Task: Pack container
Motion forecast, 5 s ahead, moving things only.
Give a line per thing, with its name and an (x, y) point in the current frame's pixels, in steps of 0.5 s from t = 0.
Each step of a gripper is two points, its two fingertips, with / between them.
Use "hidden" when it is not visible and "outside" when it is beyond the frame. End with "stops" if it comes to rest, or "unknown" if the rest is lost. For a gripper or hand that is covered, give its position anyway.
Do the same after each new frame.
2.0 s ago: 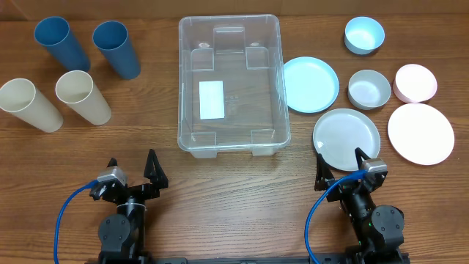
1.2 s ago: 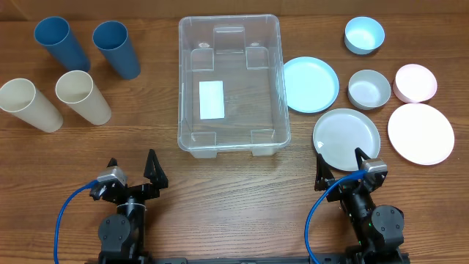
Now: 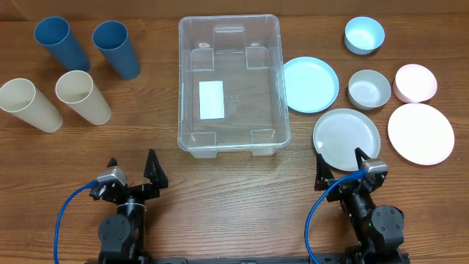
grey plate: (347, 139) (347, 139) (347, 139) (347, 139) (347, 139) (347, 139) (345, 135) (329, 140) (337, 128) (319, 77) (254, 78)
robot's right gripper: (320, 156)/(356, 150) (331, 151)/(370, 150) (345, 134)/(385, 140) (339, 132)/(375, 150) (352, 140)/(369, 170) (341, 155)/(355, 180) (343, 165)/(347, 172) (346, 169)/(346, 170) (362, 154)/(362, 154) (370, 89)/(370, 89) (278, 84)/(278, 84)

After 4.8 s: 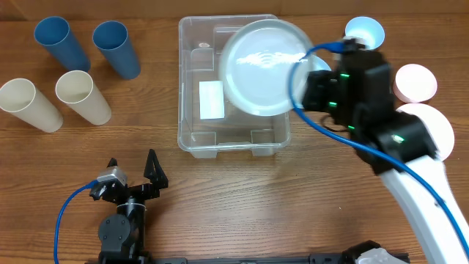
grey plate: (267, 67) (234, 95) (231, 109) (231, 112) (232, 115) stops
pink plate: (421, 133) (421, 133) (421, 133) (421, 133) (421, 133) (421, 133) (421, 133) (421, 133) (421, 133) (417, 133) (408, 139)
robot's right gripper: (305, 77)/(305, 77) (269, 98)/(269, 98) (264, 112)/(264, 112) (262, 115)/(262, 115) (252, 114)/(264, 114) (291, 62)/(314, 70) (403, 100)/(421, 125) (425, 143)/(435, 167) (418, 151)/(423, 170) (415, 163)/(416, 169) (411, 173)/(411, 173)

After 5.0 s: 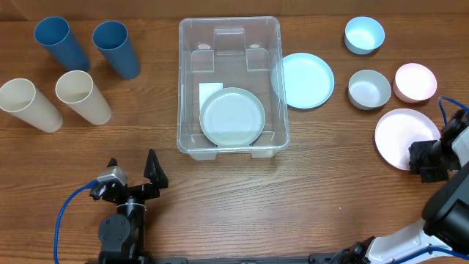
pink plate: (408, 139) (408, 107) (292, 64) (232, 98) (231, 111) (234, 117) (234, 117) (234, 117) (230, 117) stops
robot's right gripper: (411, 173)/(411, 173) (421, 140)/(421, 140) (332, 83)/(333, 84) (266, 101)/(267, 102) (263, 113)/(264, 113) (243, 117)/(269, 119) (261, 91)/(293, 96) (295, 119)/(325, 129) (286, 119)/(315, 128) (320, 79)/(342, 99) (319, 99)/(325, 105)

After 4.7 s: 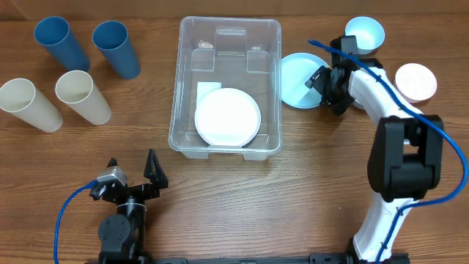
light blue plate: (303, 81) (303, 82) (303, 84) (342, 40) (248, 50) (239, 80) (230, 111) (228, 117) stops
robot's right gripper: (313, 89)/(333, 107) (321, 104)/(322, 105) (326, 102)/(326, 102) (369, 60)/(369, 60) (285, 60)/(285, 60) (258, 100)/(258, 100) (249, 117)/(266, 119) (242, 80)/(264, 82) (394, 46)/(412, 63) (428, 91)/(438, 110) (411, 104)/(417, 114)

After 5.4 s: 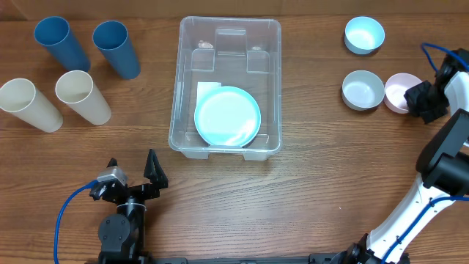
pink bowl: (405, 93) (333, 42) (274, 19) (233, 40) (237, 50) (244, 56) (250, 62) (256, 67) stops
grey bowl: (363, 90) (363, 90) (363, 90) (363, 90) (363, 90) (363, 90) (363, 90) (363, 90) (359, 72) (355, 54) (344, 41)
robot's right gripper: (410, 113)/(410, 113) (427, 44)/(427, 44) (260, 9)/(261, 9) (247, 44)/(247, 44) (260, 53)/(261, 53) (254, 54)/(275, 54) (250, 47)/(273, 47) (351, 47)/(375, 63) (359, 96)/(378, 112) (365, 115)/(365, 115) (337, 20)/(339, 21)

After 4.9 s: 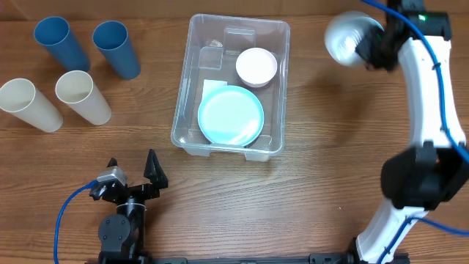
grey bowl: (352, 39) (312, 50) (272, 61) (256, 65) stops
light blue bowl: (364, 35) (364, 35) (364, 35) (364, 35) (364, 35) (364, 35) (356, 34) (316, 28) (275, 22) (252, 30) (256, 58)
robot's right gripper: (363, 49)/(363, 50) (272, 27)/(274, 28) (264, 53)/(277, 55) (248, 27)/(273, 30) (357, 9)/(375, 27) (368, 37)/(378, 52) (370, 48)/(375, 57) (367, 62)/(367, 62) outside (270, 43)/(270, 43) (262, 54)/(277, 57)

